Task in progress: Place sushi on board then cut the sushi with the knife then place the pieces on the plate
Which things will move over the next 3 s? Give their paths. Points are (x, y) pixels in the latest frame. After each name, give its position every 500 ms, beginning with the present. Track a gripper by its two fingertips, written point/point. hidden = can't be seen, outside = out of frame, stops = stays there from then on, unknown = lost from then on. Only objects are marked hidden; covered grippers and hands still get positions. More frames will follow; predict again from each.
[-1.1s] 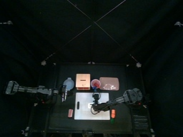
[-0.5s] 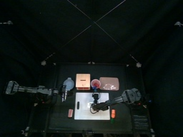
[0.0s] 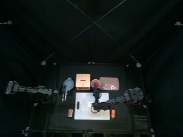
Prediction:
robot's left gripper: (75, 94)/(75, 94) (75, 94)/(75, 94) (75, 93)/(75, 93) (75, 91)/(75, 91) stops
robot's right gripper: (93, 104)/(99, 104) (95, 104)/(100, 101) (98, 91)/(102, 86) (97, 89)/(99, 84) (96, 90)/(97, 84) (96, 89)/(97, 84) (97, 88)/(97, 83)

